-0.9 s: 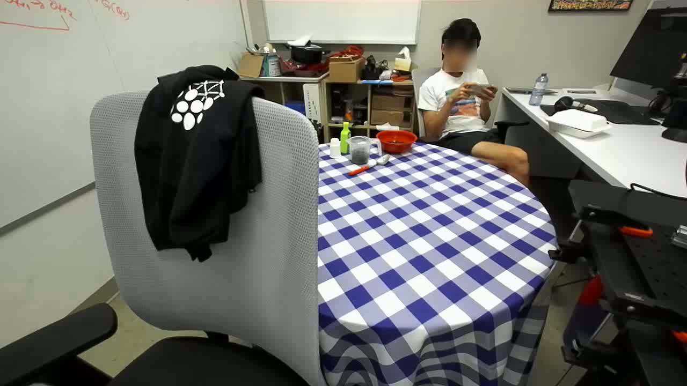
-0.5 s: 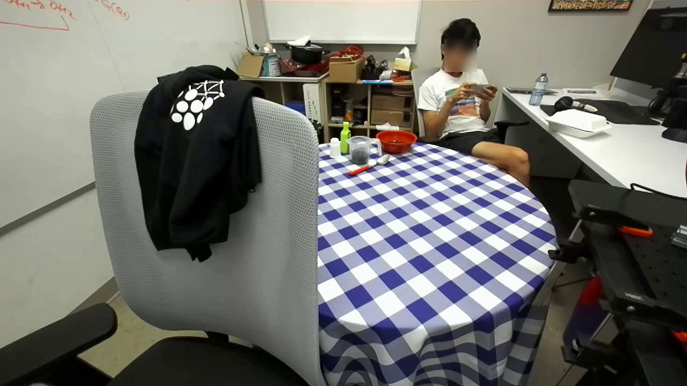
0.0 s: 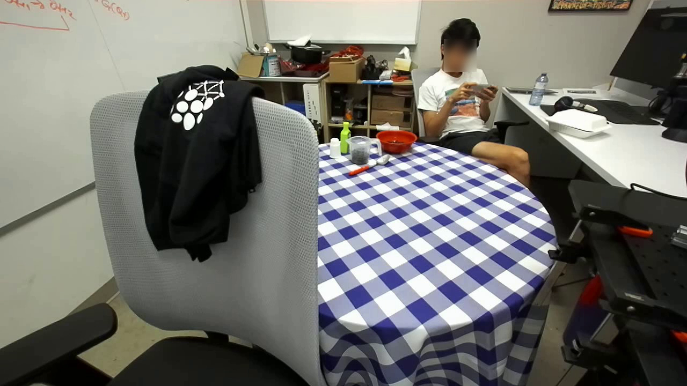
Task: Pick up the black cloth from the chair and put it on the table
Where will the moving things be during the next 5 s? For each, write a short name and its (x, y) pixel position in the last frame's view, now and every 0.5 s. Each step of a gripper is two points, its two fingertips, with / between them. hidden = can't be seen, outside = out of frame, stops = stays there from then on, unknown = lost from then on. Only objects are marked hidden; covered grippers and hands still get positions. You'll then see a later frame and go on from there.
black cloth with white logo: (199, 158) (199, 158) (199, 158) (199, 158) (199, 158) (199, 158) (199, 156) (206, 128) (263, 110) (339, 133) (351, 166)
gripper: outside outside outside (249, 10)/(206, 7) (219, 42)/(175, 44) (219, 76)/(180, 82) (204, 77)/(189, 79) (226, 39)/(225, 39) outside outside (431, 21)/(430, 21)

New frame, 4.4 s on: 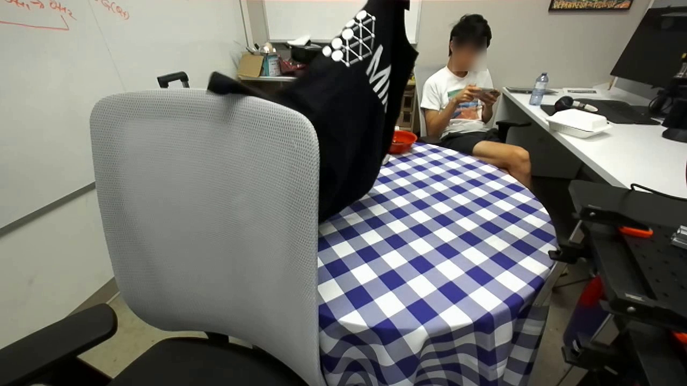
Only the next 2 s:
black cloth with white logo: (336, 127) (349, 159) (362, 192) (374, 222) (374, 222)
gripper: outside (429, 16)/(428, 16) (449, 34)/(447, 34) (498, 41)/(479, 40) (545, 52)/(525, 51)

